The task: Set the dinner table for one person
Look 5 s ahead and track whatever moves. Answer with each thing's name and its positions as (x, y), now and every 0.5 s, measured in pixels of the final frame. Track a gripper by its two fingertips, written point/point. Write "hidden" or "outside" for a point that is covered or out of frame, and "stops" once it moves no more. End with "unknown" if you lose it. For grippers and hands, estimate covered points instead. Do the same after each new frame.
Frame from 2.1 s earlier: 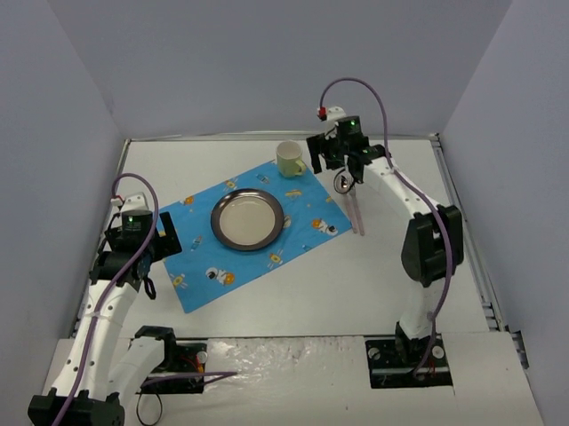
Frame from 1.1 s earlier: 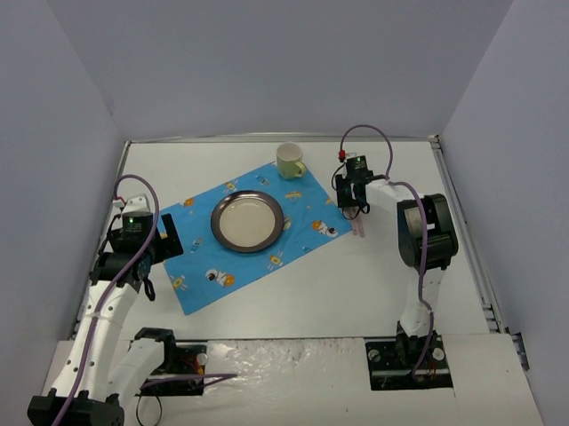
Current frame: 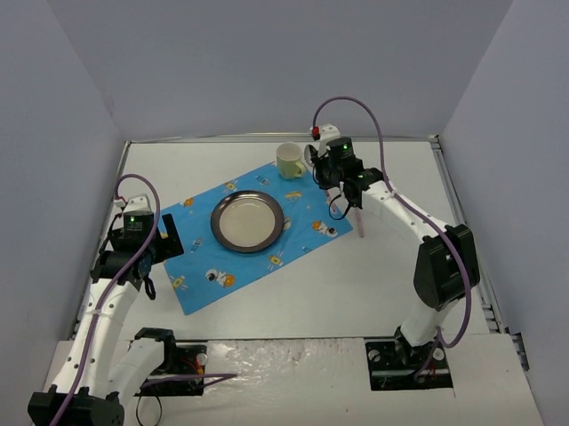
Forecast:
spoon with pink handle: (321, 178) (309, 201) (307, 212) (308, 212) (311, 211) (316, 209) stops
fork with pink handle: (357, 207) (357, 207) (357, 207) (357, 207) (357, 207) (357, 207) (357, 207) (357, 207) (357, 206) (359, 204) (325, 201)
robot's right gripper: (319, 175)/(320, 175) (303, 198)/(304, 198) (303, 208)/(303, 208) (305, 209)/(306, 209) (308, 207)/(309, 207) (312, 206)/(313, 206) (311, 208)/(322, 203) (344, 186)/(363, 186) (353, 208)/(363, 209) (363, 209)/(364, 209) (322, 196)/(323, 195)

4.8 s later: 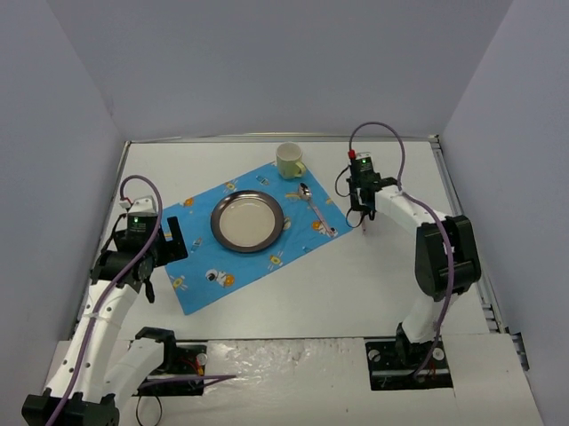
fork with pink handle: (359, 201) (270, 208) (228, 238) (206, 253) (201, 257) (200, 260) stops
robot's left gripper: (145, 257)/(179, 248) (140, 246)/(175, 234) (147, 259)/(178, 242) (127, 267)/(160, 247) (115, 278)/(150, 258) (117, 278)/(152, 259) stops
robot's right gripper: (359, 205)/(360, 205) (270, 211)/(271, 210) (237, 246)/(239, 245) (206, 261)/(207, 261) (200, 263)/(202, 263) (201, 267)/(203, 267) (200, 267)/(201, 267) (199, 268)/(201, 267) (199, 268)/(200, 267) (197, 270)/(199, 269) (190, 270)/(205, 263)

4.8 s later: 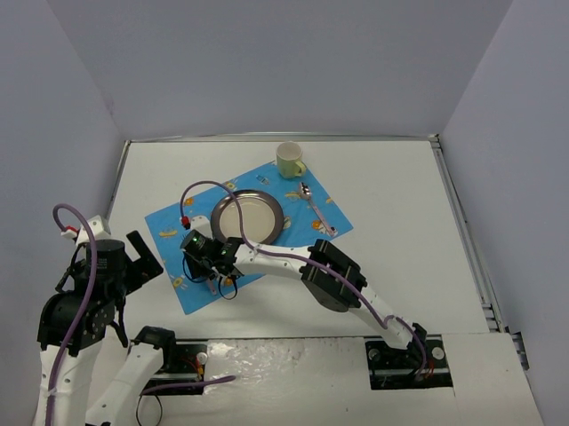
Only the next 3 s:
robot's left gripper: (119, 280)/(154, 261) (113, 270)/(150, 253) (103, 267)/(143, 253) (96, 265)/(138, 252) (82, 277)/(125, 261) (74, 282)/(118, 266) (74, 281)/(118, 265)
robot's right gripper: (192, 271)/(201, 267) (209, 241)/(235, 231) (352, 173)/(386, 179) (443, 186)/(484, 203) (442, 205)/(482, 220) (436, 205)/(476, 218) (433, 205)/(474, 217)

